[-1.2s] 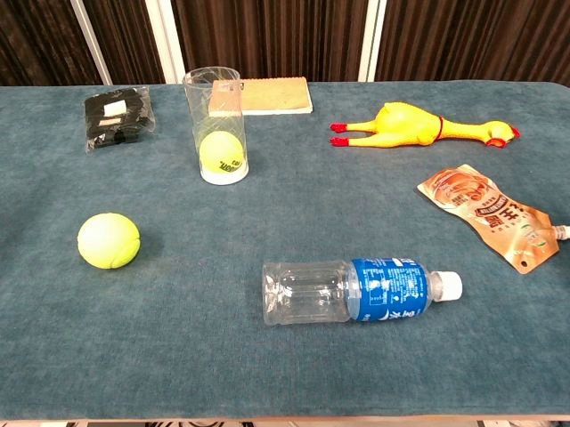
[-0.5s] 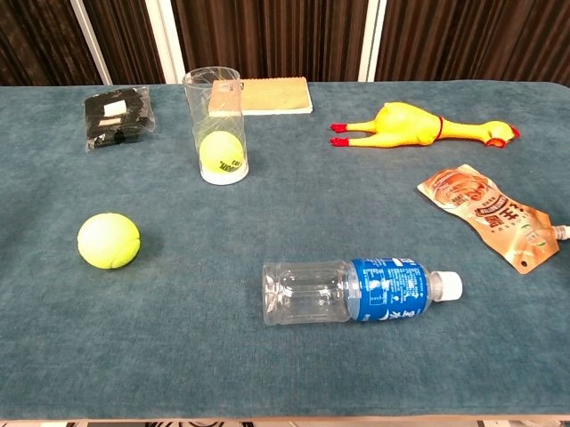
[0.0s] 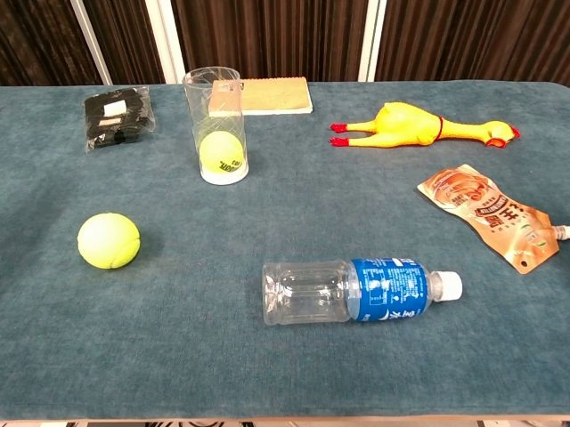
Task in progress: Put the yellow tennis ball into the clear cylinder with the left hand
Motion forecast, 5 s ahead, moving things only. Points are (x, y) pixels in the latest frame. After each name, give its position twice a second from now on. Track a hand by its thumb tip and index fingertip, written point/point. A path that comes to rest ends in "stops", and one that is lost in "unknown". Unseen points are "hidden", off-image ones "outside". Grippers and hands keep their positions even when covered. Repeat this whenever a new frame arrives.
yellow tennis ball: (109, 240) (109, 240) (109, 240) (106, 242) (96, 215) (82, 168) (122, 32) (196, 28) (203, 69) (219, 111) (218, 114)
left robot hand: outside (0, 222)/(47, 128) (68, 268)/(136, 181) (100, 277)/(151, 218) (102, 246)/(136, 205) (94, 198)/(119, 160) (139, 66)/(160, 25) (210, 58)/(226, 18) (203, 80)/(222, 37) (181, 79)/(195, 23) (153, 61)/(151, 4)

